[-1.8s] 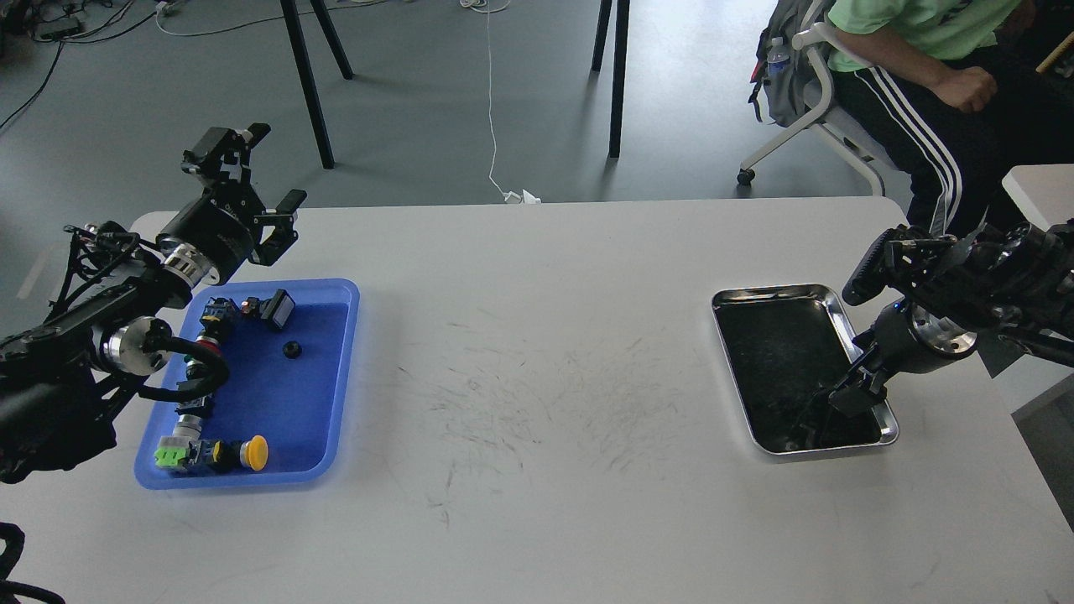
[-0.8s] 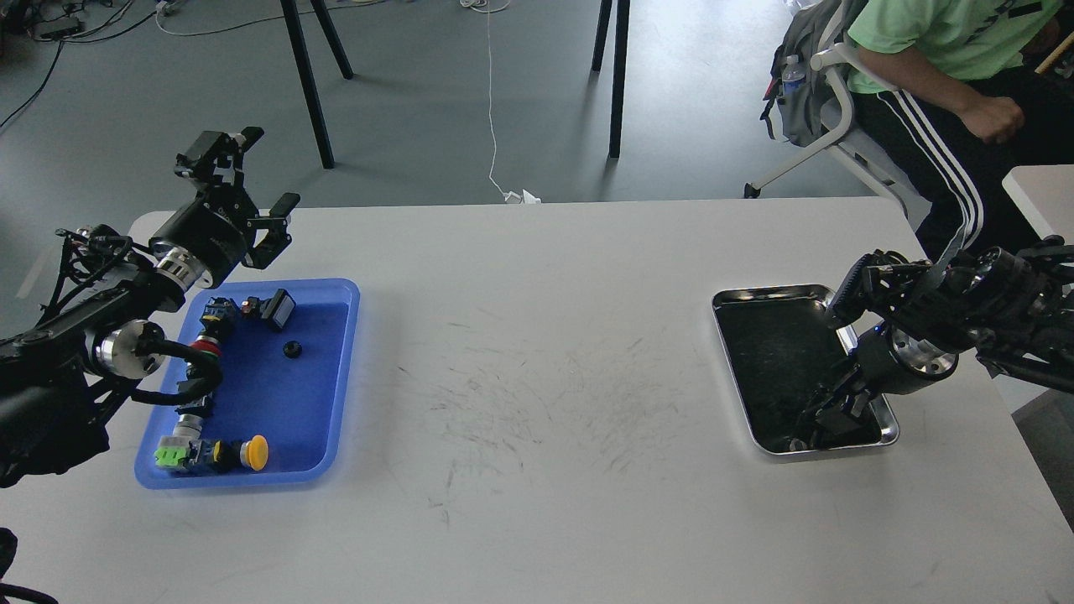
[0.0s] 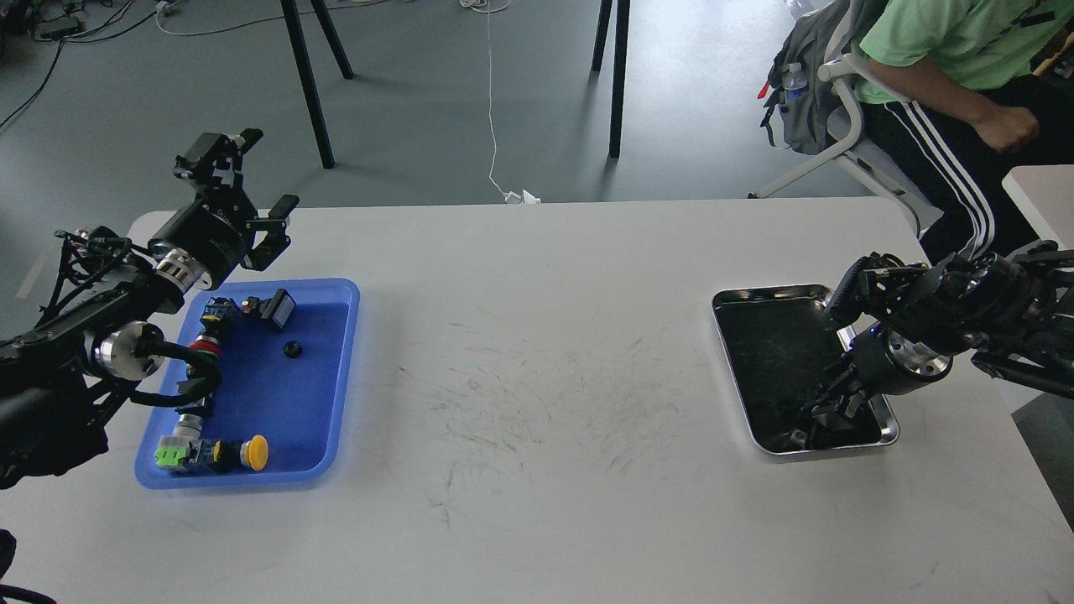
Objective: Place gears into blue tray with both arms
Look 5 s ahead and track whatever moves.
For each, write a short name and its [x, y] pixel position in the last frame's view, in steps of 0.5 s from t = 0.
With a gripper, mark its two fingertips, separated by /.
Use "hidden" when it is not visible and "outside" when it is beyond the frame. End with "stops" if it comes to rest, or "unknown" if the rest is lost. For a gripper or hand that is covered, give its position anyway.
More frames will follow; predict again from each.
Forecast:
small black gear: [799, 424] [799, 424] [799, 424] [785, 391] [693, 316] [541, 288] [483, 338] [482, 384] stops
robot's left gripper: [254, 136]/[291, 196] [252, 136]/[289, 196] [252, 137]/[288, 197] [249, 138]/[286, 198] [233, 134]/[270, 194] [204, 125]/[244, 186] [190, 122]/[232, 184] [178, 122]/[221, 185] [177, 122]/[219, 184] [161, 121]/[205, 184] [124, 102]/[187, 163]
robot's right gripper: [814, 412]/[829, 384] [815, 407]/[826, 388] [815, 402]/[820, 392] [813, 393]/[813, 392] [718, 300]/[719, 299] [535, 283]/[535, 282] [455, 351]/[456, 351] [487, 381]/[488, 380] [485, 395]/[497, 379] [484, 396]/[502, 373] [457, 317]/[495, 292]

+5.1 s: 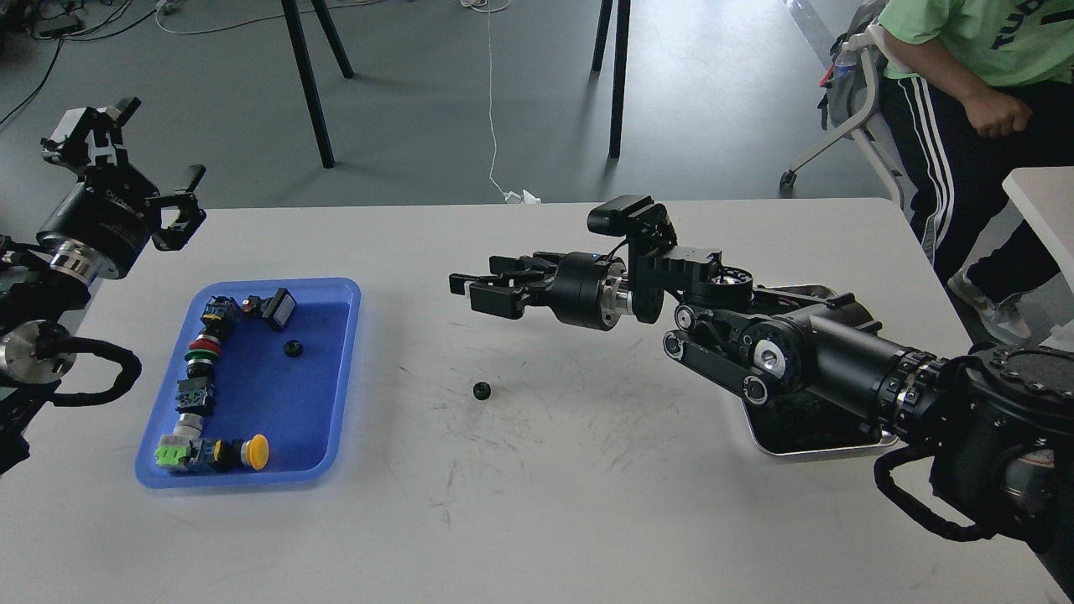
robot's left gripper: [145, 103]/[207, 164] [131, 49]/[189, 119] [154, 69]/[210, 136] [268, 141]/[271, 201] [319, 186]/[317, 245] [377, 255]/[354, 289] [455, 342]/[419, 331] [475, 386]/[438, 359] [480, 420]/[453, 368] [489, 402]/[467, 348] [488, 393]/[470, 338]
robot's right gripper: [450, 267]/[490, 252] [501, 103]/[528, 136] [575, 55]/[589, 101] [686, 20]/[683, 78] [745, 80]/[737, 135] [763, 81]/[752, 138] [774, 94]/[760, 150] [803, 96]/[781, 154] [815, 117]/[791, 174] stops

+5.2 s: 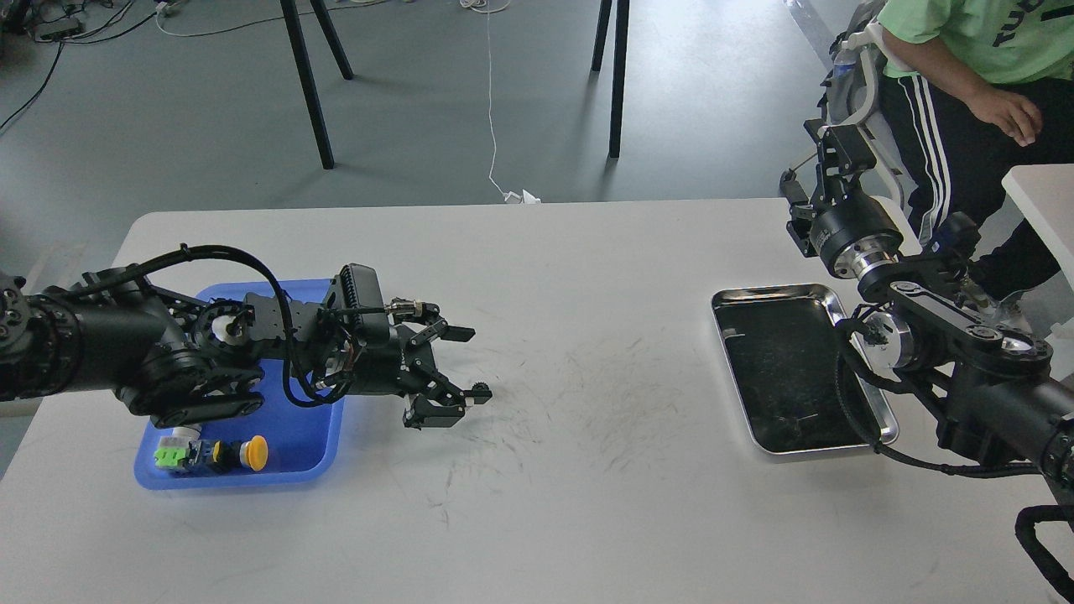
robot's left gripper: [487, 397]/[471, 343] [478, 433]/[465, 382] [491, 420]/[477, 372] [494, 414]/[482, 371] [493, 407]/[480, 366] [496, 400]/[484, 364] [492, 399]/[480, 367] [488, 398]/[478, 374] [487, 397]/[480, 378] [476, 388]/[470, 373] [487, 385]/[475, 361]

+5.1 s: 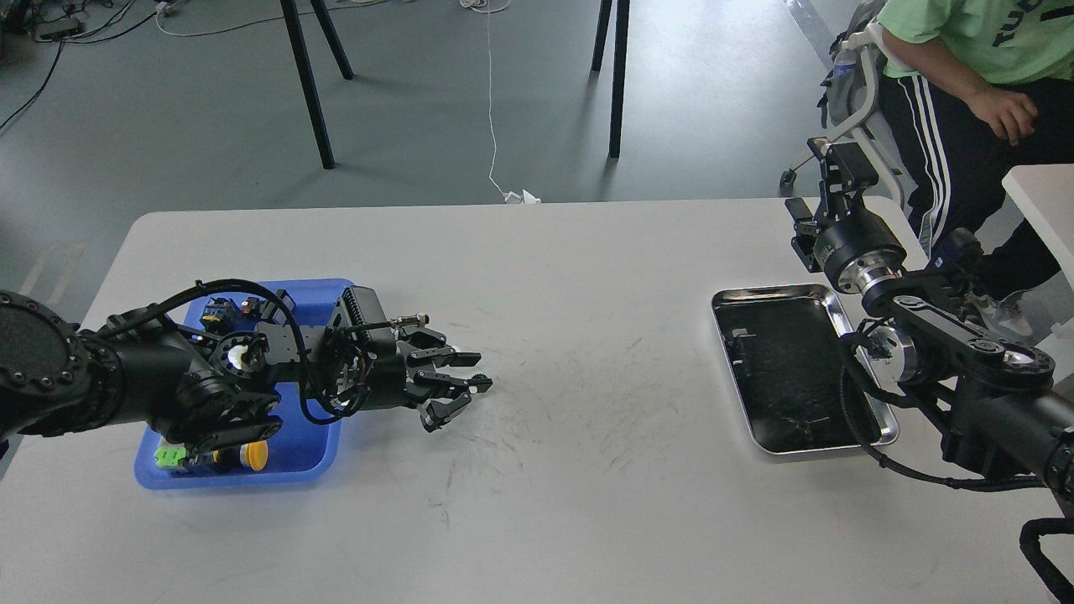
small black gear: [480, 383] [480, 383] [470, 374] [425, 346] [326, 329] [266, 363] [263, 376] [261, 390] stops
robot's left gripper: [488, 386]/[477, 361] [494, 393]/[482, 369] [489, 388]/[483, 377] [457, 352]/[451, 343] [313, 324]/[304, 314] [274, 369]/[264, 359] [286, 382]/[271, 367] [274, 380]/[252, 359] [266, 205]/[227, 201] [175, 52]/[163, 108] [255, 77]/[266, 141]
robot's right gripper: [816, 142]/[794, 198] [815, 143]/[794, 198] [815, 144]/[794, 199] [814, 148]/[792, 203] [814, 147]/[793, 202] [816, 146]/[795, 201] [816, 146]/[795, 201] [815, 142]/[794, 197] [814, 145]/[793, 200] [800, 127]/[778, 183] [767, 63]/[738, 128]

